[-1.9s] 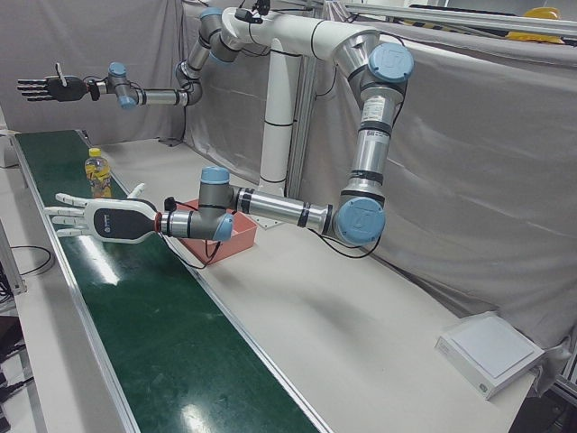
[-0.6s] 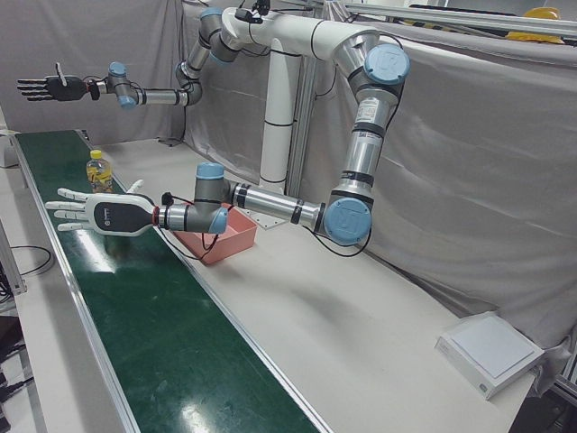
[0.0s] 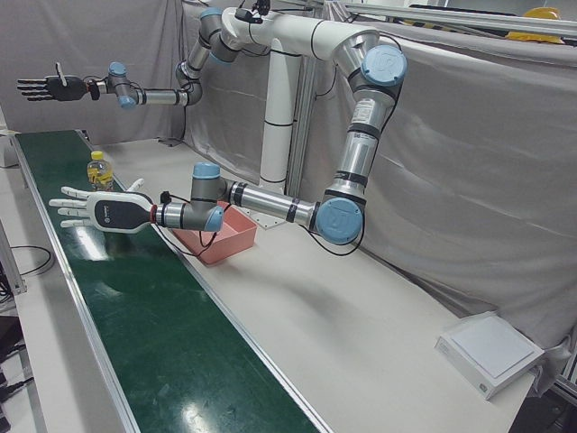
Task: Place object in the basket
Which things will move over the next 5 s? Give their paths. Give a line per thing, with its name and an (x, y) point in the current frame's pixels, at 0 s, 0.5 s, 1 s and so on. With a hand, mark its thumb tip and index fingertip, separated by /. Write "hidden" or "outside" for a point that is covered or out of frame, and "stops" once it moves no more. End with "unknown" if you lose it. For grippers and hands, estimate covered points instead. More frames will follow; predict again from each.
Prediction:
yellow-capped drink bottle: (102, 188) (102, 189) (103, 189) (103, 190) (104, 190) (105, 184) (108, 177) (117, 172) (143, 175) (170, 177) (192, 184)
right robot hand: (142, 180)/(62, 189) (133, 175)/(54, 182) (130, 172)/(51, 180) (131, 171)/(62, 177) (132, 171)/(74, 175) (128, 167)/(80, 169) (122, 162)/(85, 160) (126, 160)/(97, 155) (152, 163)/(126, 159) (178, 166)/(156, 163) (199, 166)/(175, 166)

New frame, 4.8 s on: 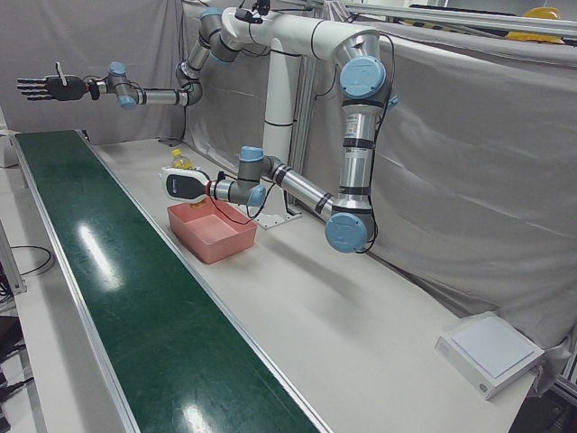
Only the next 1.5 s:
yellow-capped drink bottle: (188, 179) (200, 196) (211, 214) (222, 231)
right robot hand: (197, 168)/(177, 166) (203, 164)/(172, 166) (210, 159)/(168, 165) (217, 155)/(164, 165)

